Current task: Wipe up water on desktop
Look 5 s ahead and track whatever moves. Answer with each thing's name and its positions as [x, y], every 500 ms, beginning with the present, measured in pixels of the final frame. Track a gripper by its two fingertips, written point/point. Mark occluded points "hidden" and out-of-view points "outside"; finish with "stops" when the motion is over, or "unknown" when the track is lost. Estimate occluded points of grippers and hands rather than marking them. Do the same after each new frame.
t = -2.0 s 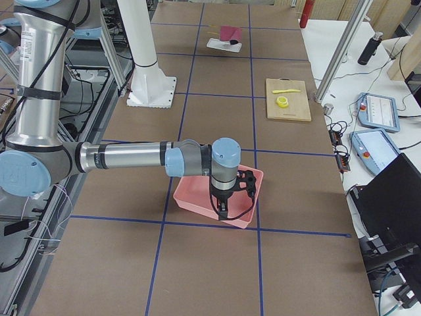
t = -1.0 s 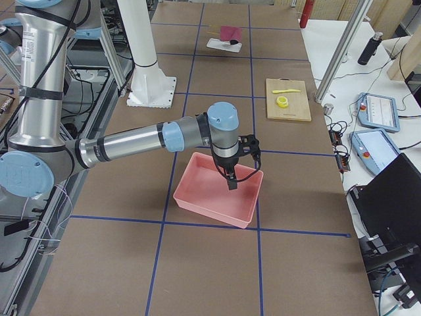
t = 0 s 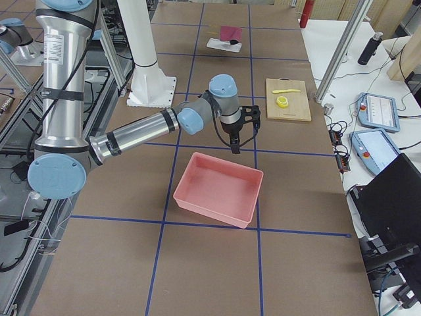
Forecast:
pink cloth: [230, 34] [230, 34] [230, 34] [230, 34] [230, 34] [230, 34] [230, 34] [234, 33] [248, 28] [247, 37] [244, 47]
left gripper: [236, 153]/[236, 151] [234, 137]/[231, 136] [233, 134]/[230, 133] [234, 133]/[231, 132] [234, 133]/[231, 132] [234, 133]/[231, 132] [235, 133]/[231, 132] [237, 121]/[233, 120] [242, 82]/[238, 82] [242, 66]/[238, 66] [241, 57]/[237, 59]
right gripper: outside [235, 24]/[236, 22] [238, 30]/[238, 29] [238, 31]/[238, 29] [239, 29]/[239, 28] [239, 29]/[239, 28] [239, 29]/[239, 28] [242, 26]/[243, 25] [251, 18]/[253, 17] [250, 25]/[252, 25] [247, 35]/[249, 34]

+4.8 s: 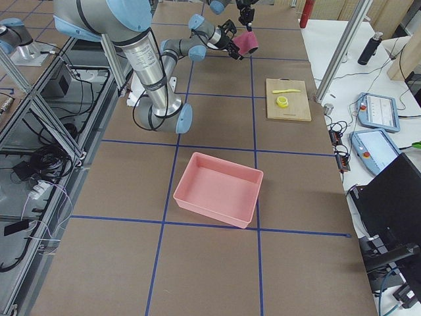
pink cloth: [245, 44] [243, 50] [243, 52] [241, 52] [238, 50] [237, 54] [236, 60] [236, 66] [242, 83] [239, 100] [234, 118]
left gripper: [241, 58]/[237, 59] [240, 56]/[236, 58] [231, 53]/[226, 55] [226, 52]/[222, 54] [228, 55]/[225, 56] [229, 57]/[226, 59] [230, 59]/[227, 61] [231, 62]/[228, 64] [237, 79]/[235, 81] [234, 95]/[232, 97] [229, 111]/[227, 112]
right gripper: [249, 31]/[251, 31] [245, 39]/[247, 38] [246, 39]/[248, 39] [245, 38]/[248, 38] [242, 36]/[246, 35] [243, 34]/[247, 33] [243, 32]/[249, 30] [244, 31]/[251, 28] outside outside outside

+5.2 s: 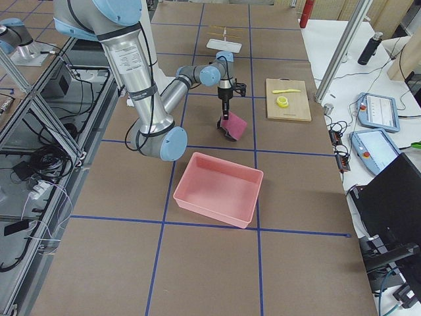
pink cloth: [232, 126] [231, 95] [227, 99] [223, 110] [219, 120] [225, 97] [227, 85] [222, 121] [216, 157] [214, 172] [212, 186]
left gripper: [227, 118]/[225, 118] [225, 87]/[223, 87] [222, 92]/[220, 92] [219, 104]/[216, 104] [216, 116]/[213, 116] [221, 93]/[218, 93] [224, 82]/[221, 82] [218, 116]/[216, 115] [212, 152]/[210, 151] [207, 178]/[206, 175] [202, 203]/[201, 199]

